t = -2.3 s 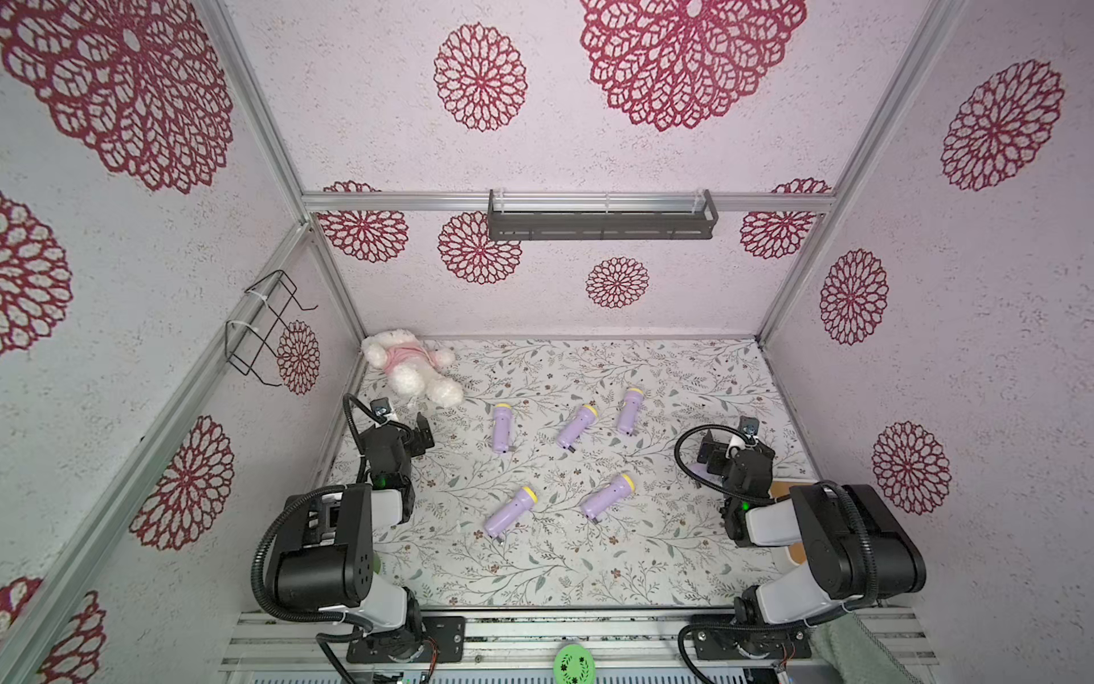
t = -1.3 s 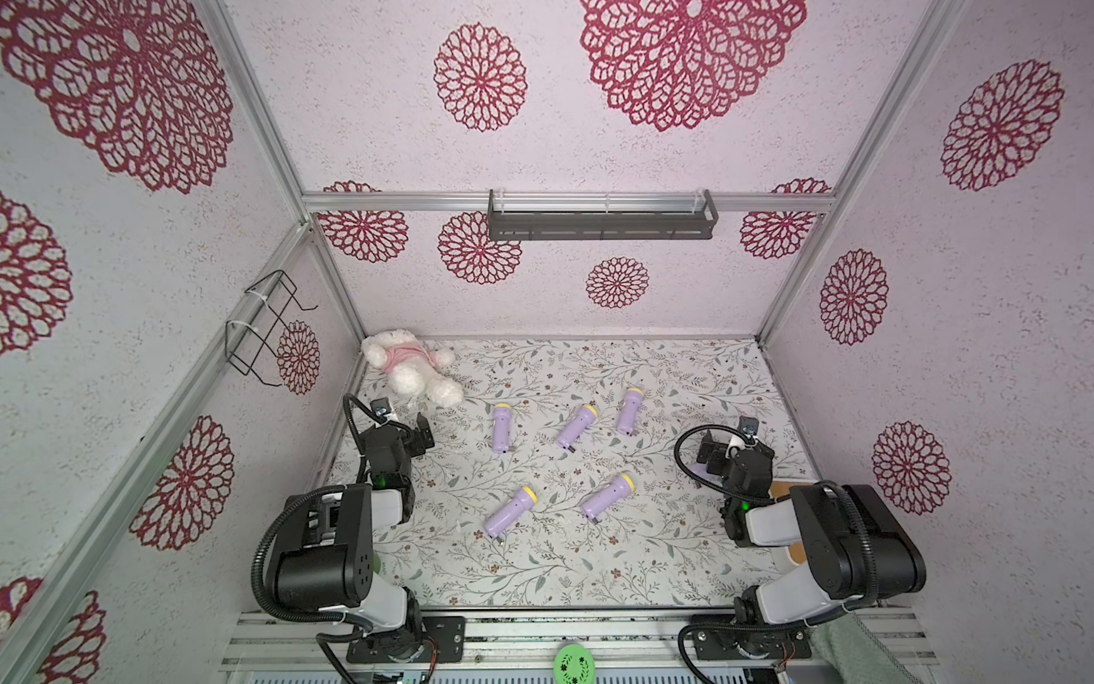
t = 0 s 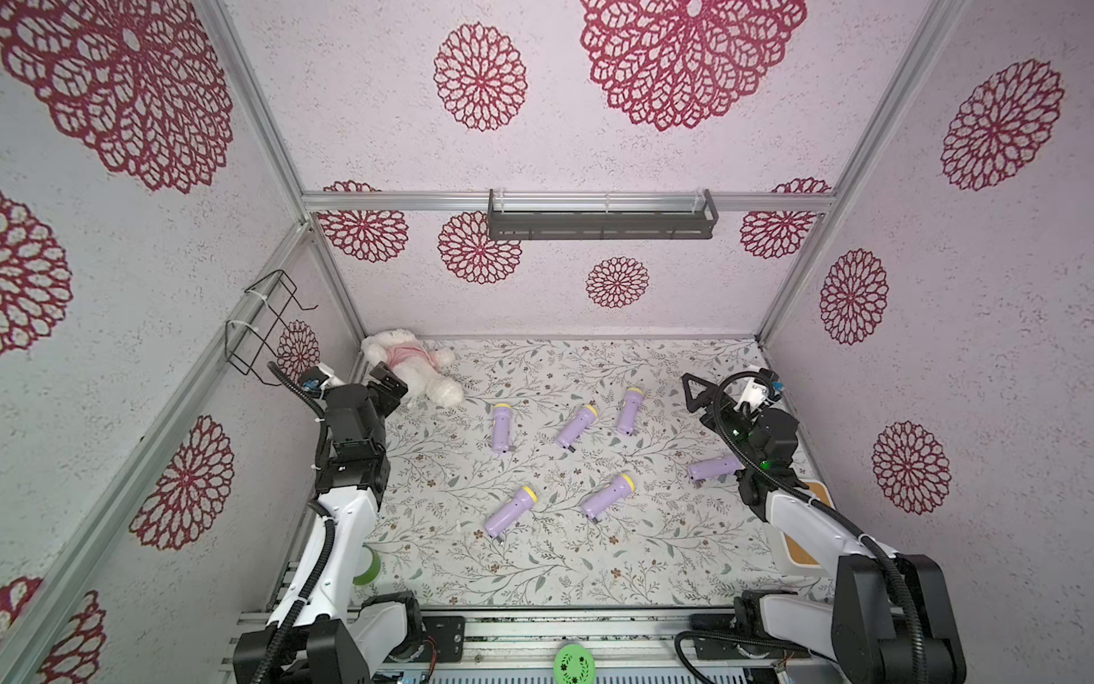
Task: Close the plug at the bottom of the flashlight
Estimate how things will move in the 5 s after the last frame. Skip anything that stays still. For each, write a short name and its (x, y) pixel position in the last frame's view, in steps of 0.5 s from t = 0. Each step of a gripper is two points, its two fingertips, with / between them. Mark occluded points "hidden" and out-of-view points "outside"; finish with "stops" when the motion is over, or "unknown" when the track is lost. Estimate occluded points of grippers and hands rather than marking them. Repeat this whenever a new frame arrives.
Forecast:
purple flashlight with yellow rim: (501, 427) (501, 427) (501, 427) (501, 427) (501, 427) (501, 427) (501, 427) (501, 427) (501, 427) (502, 427) (522, 400)
robot's left gripper: (352, 397)/(384, 365) (404, 411)/(438, 384) (451, 423)/(485, 403) (477, 432)/(512, 416) (479, 442)/(517, 431) (484, 439)/(517, 431) (488, 442)/(515, 437) (491, 440)/(513, 436) (493, 440)/(511, 436) (494, 440)/(509, 437) (517, 408)/(532, 403)
robot's right gripper: (686, 376)/(705, 391) (687, 384)/(709, 399) (662, 410)/(696, 422) (637, 434)/(677, 438) (626, 441)/(666, 440) (615, 447)/(653, 443) (610, 451)/(647, 446) (608, 453)/(645, 448) (606, 456)/(643, 450) (604, 458)/(641, 451) (596, 449)/(633, 439)

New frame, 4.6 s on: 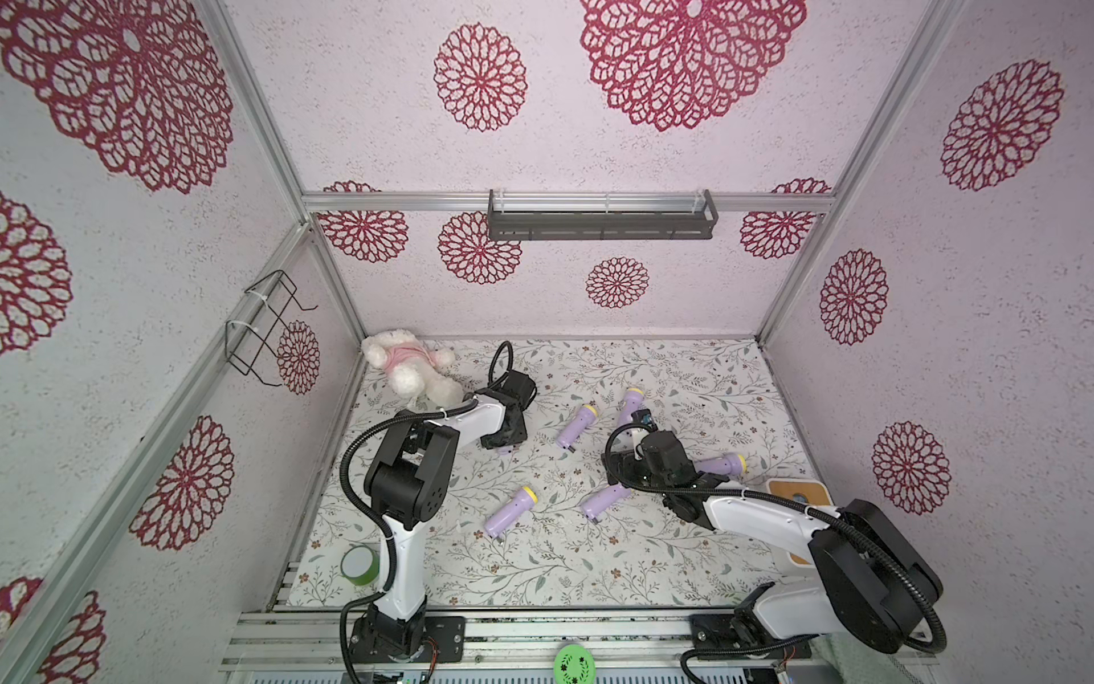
purple flashlight with yellow rim: (503, 427) (527, 393) (521, 369) (511, 364) (504, 366) (503, 369) stops
robot's left gripper: (495, 440)/(510, 437) (523, 402)/(538, 396) (522, 381)/(534, 374) (517, 378)/(526, 371) (511, 379)/(518, 371) stops
robot's right gripper: (602, 458)/(640, 450) (594, 446)/(629, 437) (577, 428)/(598, 426) (568, 409)/(573, 420) (560, 401)/(560, 414) (545, 403)/(542, 418) (529, 408)/(527, 422) (525, 406)/(522, 418) stops

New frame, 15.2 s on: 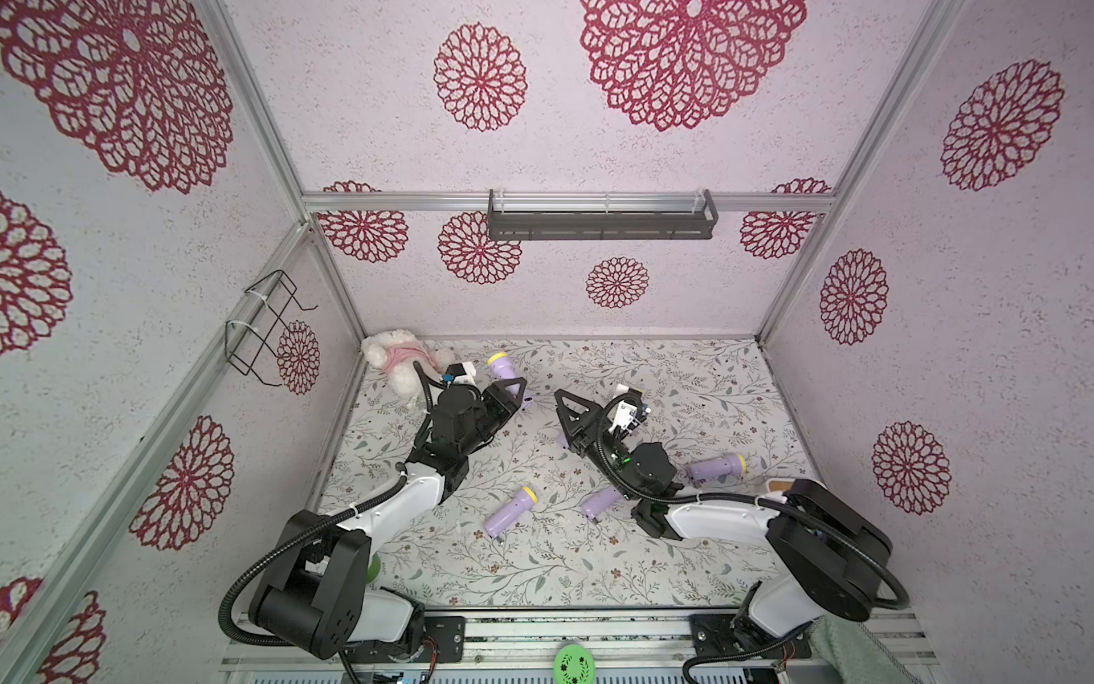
purple flashlight with yellow rim: (508, 380) (508, 397) (496, 418) stops
robot's left gripper: (516, 390)/(523, 381) (508, 401)/(522, 394) (492, 428)/(508, 427) (486, 433)/(501, 432) (488, 430)/(502, 429) (484, 432)/(505, 431) (479, 391)/(521, 393) (506, 469)/(549, 482) (498, 507)/(542, 518) (492, 516)/(534, 530) (490, 512)/(524, 523)
robot's right gripper: (557, 392)/(558, 406) (594, 398)/(626, 392) (602, 433)/(643, 422) (600, 450)/(639, 436) (598, 452)/(636, 437) (597, 453)/(636, 439) (600, 454)/(638, 440) (600, 453)/(639, 440) (597, 455)/(634, 440) stops

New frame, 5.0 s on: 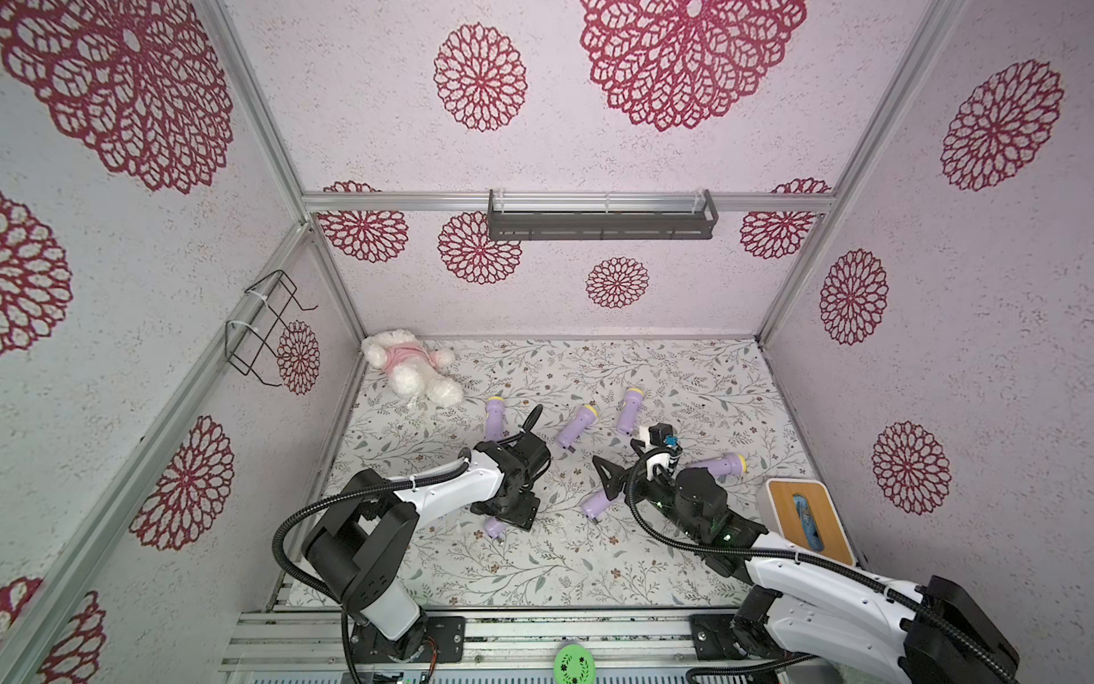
purple flashlight with yellow rim: (509, 511) (509, 511) hidden hidden hidden (529, 398) (538, 376) (546, 367) stops
robot's left gripper: (490, 512)/(524, 523) (493, 516)/(521, 526) (497, 520)/(518, 526) (502, 515)/(518, 520) (525, 449)/(543, 452) (517, 406)/(533, 404) (537, 384)/(550, 378) (552, 374)/(560, 367) stops
robot's right gripper: (594, 459)/(630, 443) (594, 458)/(630, 443) (594, 458)/(630, 443) (596, 455)/(632, 441) (607, 437)/(646, 429) (625, 402)/(665, 403) (635, 387)/(669, 397) (616, 392)/(632, 409) (592, 389)/(597, 406) (586, 393)/(582, 411) (580, 388)/(575, 405)

